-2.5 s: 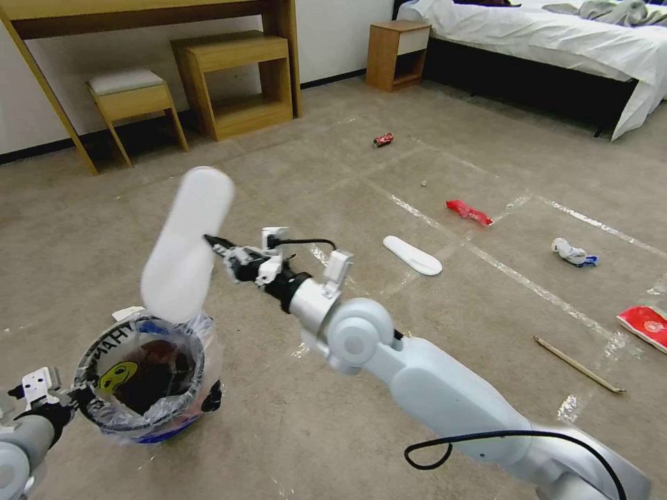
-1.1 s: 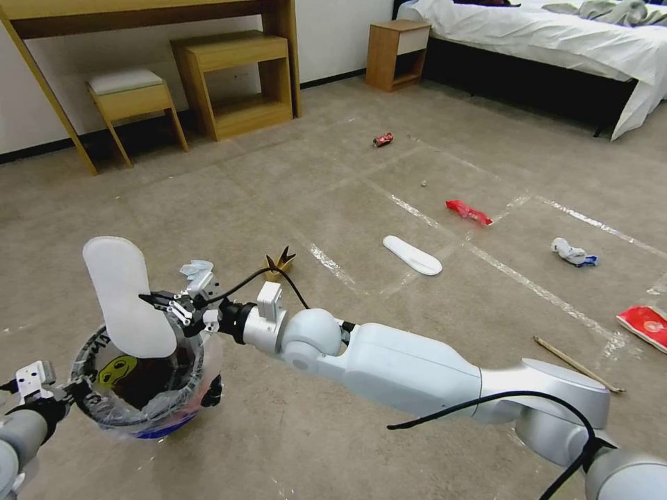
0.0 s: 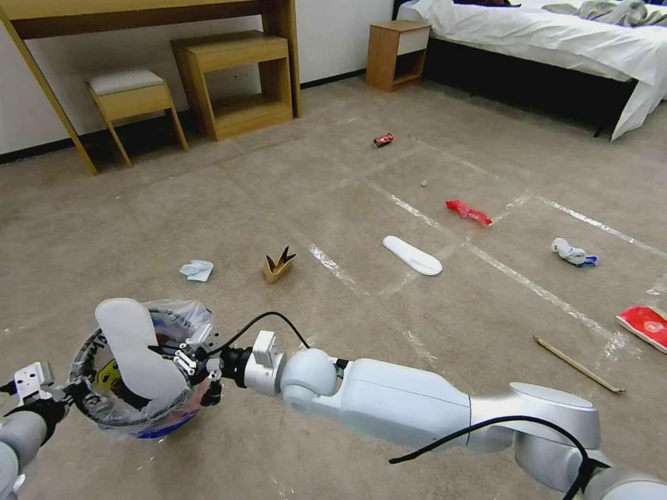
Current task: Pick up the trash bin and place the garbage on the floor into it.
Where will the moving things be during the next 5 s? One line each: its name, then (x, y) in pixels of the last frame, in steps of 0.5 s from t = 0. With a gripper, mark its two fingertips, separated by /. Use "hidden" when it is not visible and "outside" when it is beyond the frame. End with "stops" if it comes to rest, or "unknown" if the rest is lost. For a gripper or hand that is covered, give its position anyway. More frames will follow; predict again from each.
white slipper: (139, 350) (136, 347) (133, 345) (135, 347) (138, 369) (137, 370) (135, 368) (133, 365) (131, 363) stops
robot's right gripper: (154, 345)/(154, 345) (150, 351)/(150, 352) (147, 342)/(146, 342) (151, 340)/(147, 346) (162, 330)/(141, 363) (164, 307)/(129, 355) (155, 203)/(104, 239) (249, 151)/(201, 159) (484, 136)/(443, 127) (589, 174)/(535, 165) (589, 249)/(536, 236)

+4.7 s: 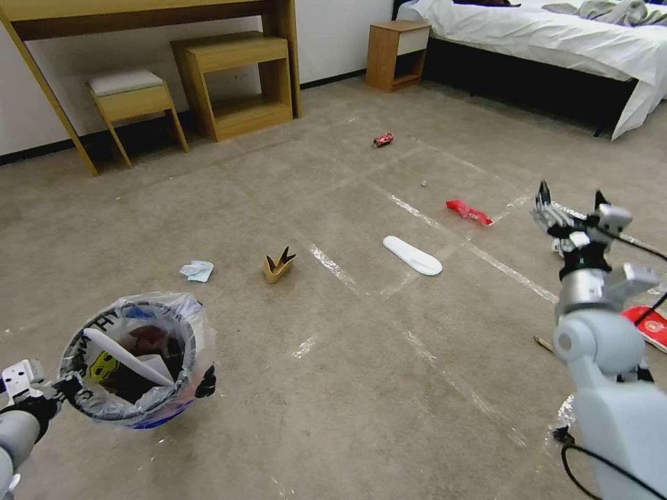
white slipper: (413, 255) (413, 255) (413, 255) (415, 260) (417, 272) (420, 284) (424, 296) (428, 308) (432, 319) (434, 325) (434, 325)
robot's right gripper: (603, 202)/(548, 190) (577, 272)/(524, 261) (561, 290)/(513, 280) (560, 291)/(509, 282) (558, 291)/(507, 282) (555, 292)/(505, 282) (551, 292)/(501, 283) stops

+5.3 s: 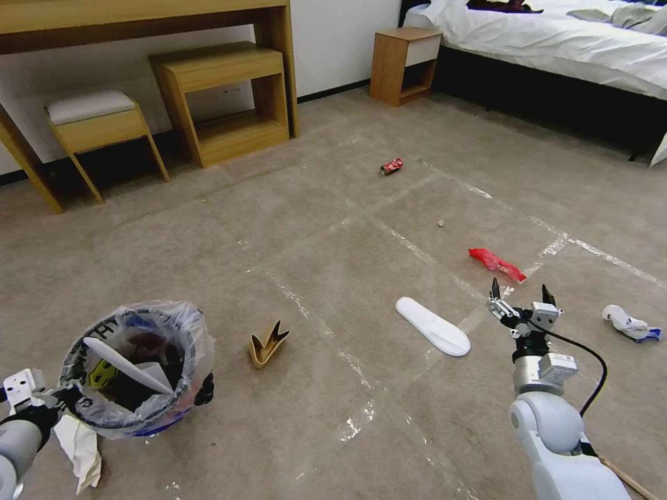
white slipper: (128, 367) (128, 367) (128, 368) (131, 368) (133, 368) (134, 372) (134, 375) stops
trash bin with plastic liner: (137, 370) (137, 370) (137, 370) (140, 370) (143, 370) (143, 374) (143, 377) (144, 378) stops
robot's left gripper: (83, 376)/(84, 376) (83, 377)/(83, 376) (84, 377)/(85, 377) (85, 377)/(86, 376) (90, 377)/(91, 377) (91, 381)/(92, 381) (91, 385)/(91, 385) stops
robot's right gripper: (545, 287)/(496, 279) (541, 288)/(493, 280) (537, 281)/(489, 276) (504, 296)/(463, 298) (484, 344)/(450, 353) (469, 336)/(438, 349) (457, 329)/(428, 343) (469, 325)/(439, 339) (463, 332)/(433, 346) (456, 328)/(427, 341) (460, 328)/(431, 341)

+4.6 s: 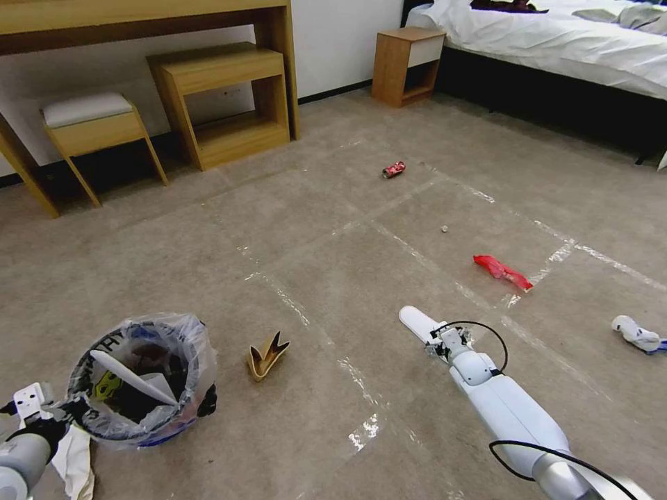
robot's right gripper: (457, 327)/(429, 340) (459, 328)/(430, 341) (456, 328)/(432, 338) (452, 333)/(443, 337) (448, 334)/(446, 336) (461, 331)/(443, 339) (468, 328)/(441, 340) (473, 325)/(447, 337) (470, 329)/(445, 341) (469, 330)/(443, 342) (466, 325)/(441, 336)

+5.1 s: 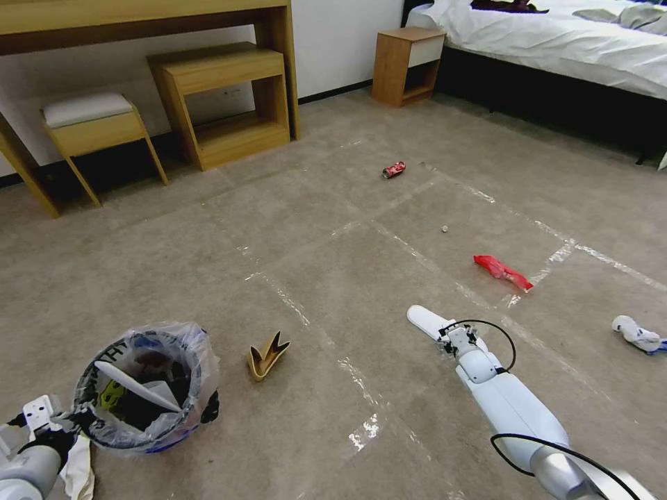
white slipper: (447, 333) (447, 333) (447, 333) (446, 332) (447, 329) (448, 329) (449, 329) (455, 329) (465, 318) (465, 294) (449, 265)
robot's left gripper: (95, 397)/(96, 397) (95, 398)/(96, 398) (97, 398)/(97, 398) (96, 401)/(96, 401) (95, 406)/(96, 406) (94, 413)/(95, 412) (95, 415)/(96, 414) (98, 414)/(98, 414) (99, 409)/(100, 409) (104, 403)/(105, 402) (104, 392)/(105, 391)
robot's right gripper: (466, 325)/(441, 336) (471, 326)/(445, 337) (474, 326)/(449, 338) (468, 328)/(447, 338) (461, 330)/(448, 337) (454, 335)/(450, 337) (451, 334)/(450, 334) (456, 332)/(456, 332) (471, 322)/(471, 322) (469, 299)/(469, 299) (453, 272)/(453, 273)

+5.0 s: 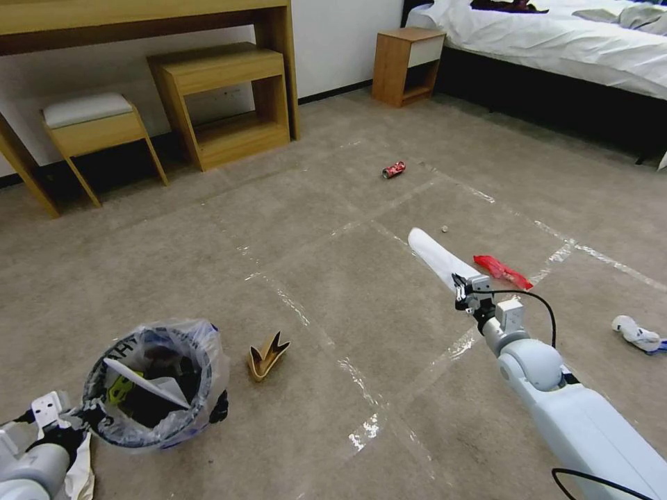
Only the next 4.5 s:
white slipper: (147, 383) (139, 369) (151, 367) (162, 371) (168, 372) (167, 368) hidden hidden hidden hidden
white slipper: (449, 265) (425, 248) (377, 222) (300, 210) (214, 216) (117, 248) (93, 283) (69, 318) (89, 326) (109, 332)
trash bin with plastic liner: (155, 384) (148, 371) (158, 368) (169, 373) (175, 375) (174, 371) (170, 367) (167, 364) (170, 361) (174, 360)
robot's left gripper: (104, 392)/(105, 391) (96, 376)/(97, 376) (109, 374)/(110, 373) (121, 379)/(121, 379) (126, 378)/(127, 378) (124, 373)/(125, 373) (121, 370)/(121, 369) (120, 368)/(120, 367) (124, 365)/(124, 365) (127, 363)/(128, 363)
robot's right gripper: (453, 272)/(453, 273) (429, 258)/(429, 258) (383, 236)/(383, 236) (311, 219)/(311, 219) (241, 237)/(241, 237) (163, 277)/(163, 277) (124, 316)/(123, 316) (119, 339)/(118, 339) (132, 345)/(132, 345) (144, 347)/(144, 348)

